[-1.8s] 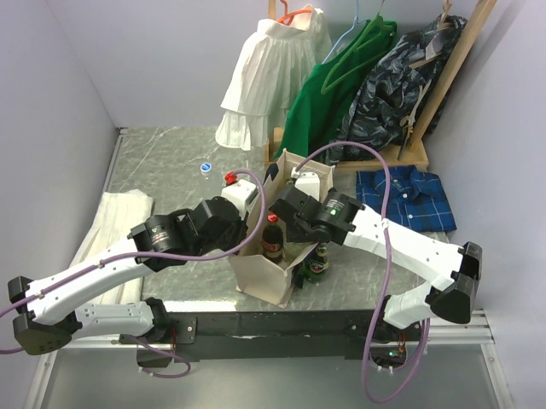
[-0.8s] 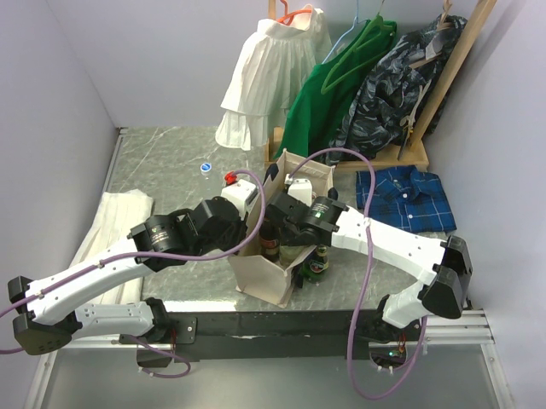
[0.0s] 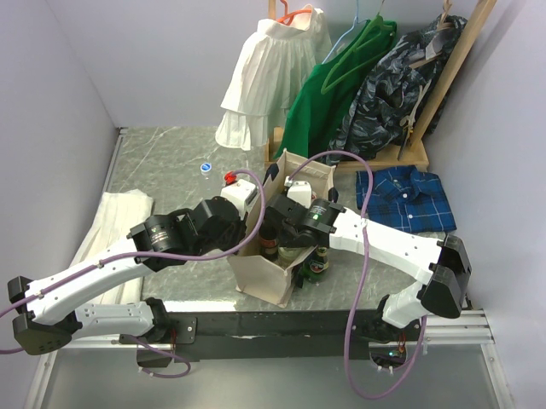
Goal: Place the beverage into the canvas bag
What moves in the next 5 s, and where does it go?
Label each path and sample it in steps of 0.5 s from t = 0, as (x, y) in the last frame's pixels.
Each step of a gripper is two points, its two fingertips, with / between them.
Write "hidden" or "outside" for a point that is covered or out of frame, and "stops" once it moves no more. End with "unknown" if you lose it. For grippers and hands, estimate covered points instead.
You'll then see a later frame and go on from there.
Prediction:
robot's left gripper: (243, 234)/(243, 234) (243, 234)/(243, 234) (242, 233)/(242, 233) (242, 233)/(242, 233) (242, 233)/(242, 233) (239, 226)/(246, 229) (232, 219)/(246, 226) (223, 214)/(245, 222) (215, 211)/(244, 221) stops
robot's right gripper: (287, 239)/(296, 239) (287, 239)/(297, 239) (284, 239)/(300, 239) (282, 233)/(301, 232) (290, 218)/(310, 219) (314, 212)/(337, 215) (324, 221)/(347, 226) (326, 231)/(348, 236) (318, 240)/(340, 244) (312, 246)/(332, 249) (314, 248)/(328, 250)

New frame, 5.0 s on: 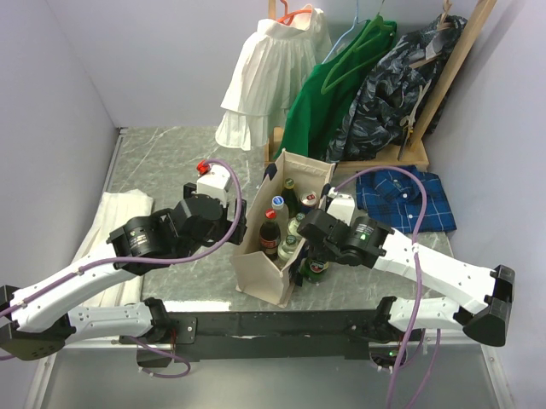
green Perrier bottle: (316, 265) (316, 265) (321, 266) (325, 261) (330, 253) (333, 246) (334, 237) (337, 228) (345, 218) (344, 205) (338, 204)
robot's left gripper: (213, 210)/(245, 220) (213, 210)/(245, 220) (213, 210)/(245, 220) (213, 210)/(246, 221) (220, 215)/(251, 229) (228, 227)/(252, 240) (238, 235)/(241, 237) (237, 236)/(237, 236) stops
robot's right gripper: (314, 248)/(328, 250) (316, 248)/(326, 250) (320, 250)/(330, 251) (325, 245)/(335, 247) (332, 236)/(342, 238) (335, 230)/(346, 232) (338, 217)/(349, 219) (344, 207)/(355, 209) (354, 194)/(366, 195) (352, 175)/(364, 176) (344, 177)/(356, 176)

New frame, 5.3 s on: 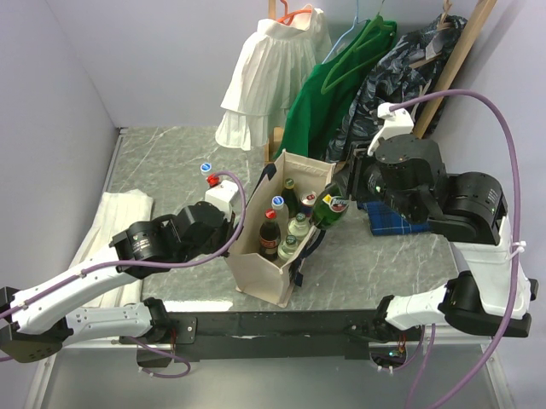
green Perrier bottle: (334, 204) (315, 205) (293, 210) (274, 225) (265, 234) (262, 238) (261, 243) (259, 248) (258, 252) (257, 256) (256, 259)
robot's right gripper: (336, 175)/(348, 173) (316, 175)/(327, 172) (291, 179)/(302, 176) (266, 200)/(277, 195) (254, 210)/(264, 206) (252, 216)/(262, 212) (252, 221)/(262, 218) (248, 230)/(259, 226) (248, 235)/(258, 231) (248, 240)/(258, 236) (248, 243)/(258, 240)

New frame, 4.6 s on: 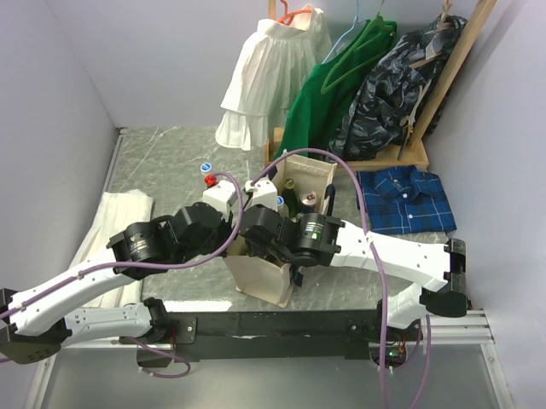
green Perrier bottle: (257, 256) (256, 260) (256, 264) (256, 268) stops
robot's left gripper: (233, 235)/(233, 235) (233, 235)/(233, 235) (233, 235)/(233, 235) (233, 235)/(233, 235) (233, 234)/(233, 234) (232, 234)/(232, 234) (231, 234)/(231, 234) (230, 234)/(230, 234) (228, 235)/(228, 235) (227, 232)/(230, 234) (217, 217)/(238, 225)
robot's right gripper: (248, 240)/(257, 236) (248, 244)/(258, 240) (246, 244)/(256, 241) (248, 248)/(257, 245) (248, 251)/(257, 248) (248, 251)/(257, 247) (241, 251)/(258, 245) (240, 250)/(261, 243) (237, 238)/(259, 231) (247, 221)/(271, 216) (271, 212)/(297, 209)

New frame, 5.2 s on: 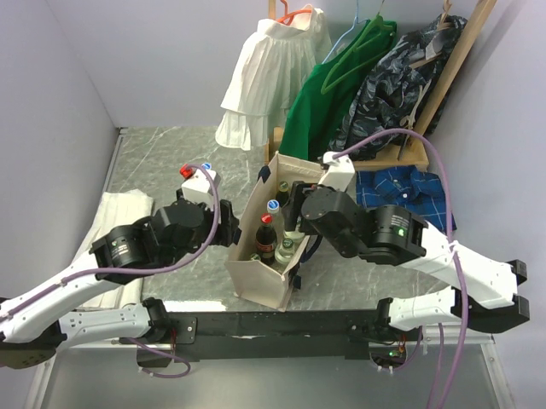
robot's left gripper: (213, 213)/(238, 221) (201, 199)/(230, 202) (189, 171)/(214, 167) (195, 168)/(218, 164) (197, 168)/(220, 164) (200, 172)/(219, 168) (204, 170)/(212, 169) (202, 170)/(211, 168) (202, 171)/(210, 170) (198, 172)/(207, 171) (194, 170)/(203, 169)
robot's right gripper: (284, 208)/(310, 207) (296, 214)/(322, 215) (300, 214)/(327, 216) (301, 215)/(327, 217) (301, 214)/(327, 217) (301, 216)/(327, 218) (304, 217)/(330, 219) stops

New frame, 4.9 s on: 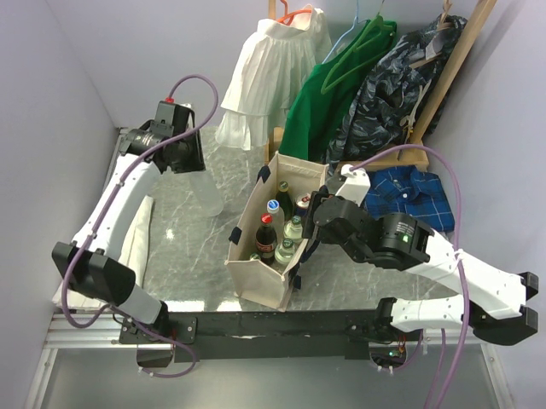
clear plastic bottle with blue cap: (205, 191) (203, 190) (201, 187) (200, 182) (208, 183) (220, 186) (236, 192) (256, 206) (271, 223) (278, 240) (278, 251)
robot's left gripper: (195, 169)/(204, 168) (191, 170)/(201, 169) (187, 167)/(196, 166) (179, 161)/(189, 160) (185, 159)/(195, 158) (193, 151)/(203, 151) (219, 155)/(229, 157) (243, 167)/(253, 170) (263, 188)/(273, 193) (275, 209)/(284, 214) (276, 222)/(285, 227)
robot's right gripper: (304, 219)/(330, 221) (302, 225)/(321, 226) (313, 230)/(313, 230) (317, 234)/(317, 234) (316, 234)/(316, 234) (316, 234)/(316, 234) (316, 234)/(316, 234) (316, 234)/(316, 234) (317, 233)/(317, 233) stops

